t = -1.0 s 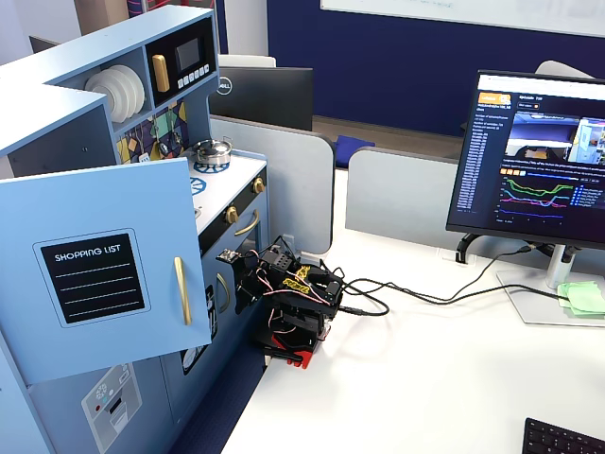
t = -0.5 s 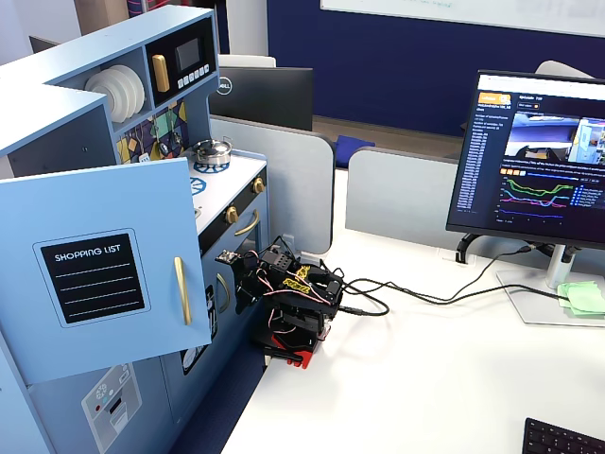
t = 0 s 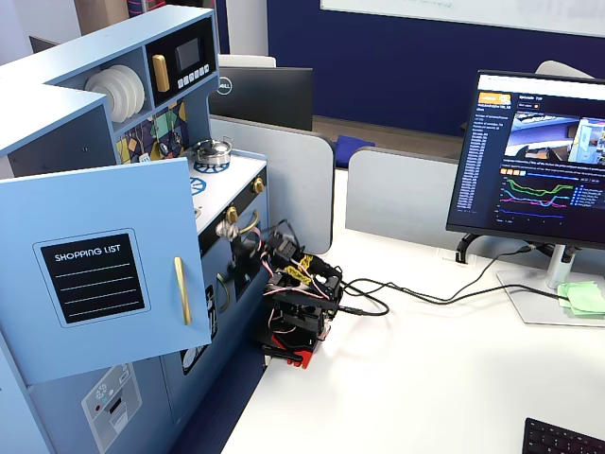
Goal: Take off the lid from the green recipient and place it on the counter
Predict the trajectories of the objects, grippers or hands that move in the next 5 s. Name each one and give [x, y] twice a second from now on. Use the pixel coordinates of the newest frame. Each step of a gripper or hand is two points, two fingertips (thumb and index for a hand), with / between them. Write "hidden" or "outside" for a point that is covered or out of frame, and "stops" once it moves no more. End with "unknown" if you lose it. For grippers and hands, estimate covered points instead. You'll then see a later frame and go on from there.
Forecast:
green lid: hidden hidden hidden hidden hidden [146, 160] [186, 162] [193, 185] stops
black robot gripper: [225, 280]/[233, 291] [202, 202]/[194, 222] [178, 187]/[174, 208] [167, 185]/[166, 198] [164, 176]/[163, 184] [164, 159]/[162, 166] [199, 164]/[195, 170] [206, 186]/[199, 190] [212, 187]/[195, 196] [217, 186]/[198, 195] [225, 240]/[214, 248]
human hand: outside outside outside outside [600, 394]/[595, 342] outside outside [573, 380]/[567, 344] [587, 380]/[592, 351] outside outside

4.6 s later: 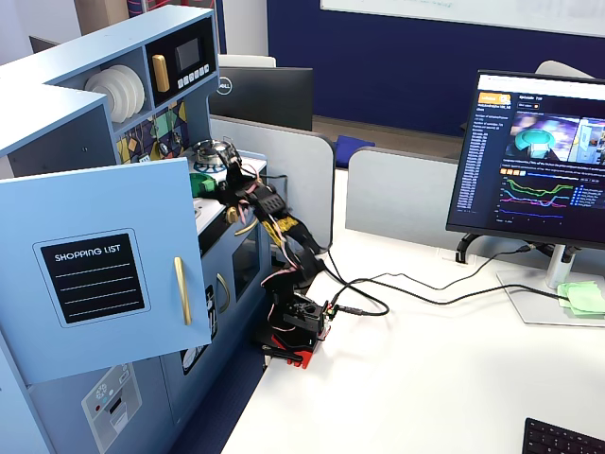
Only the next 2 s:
black robot gripper: [217, 185]/[199, 195] [227, 254]/[218, 261] [237, 310]/[234, 314] stops

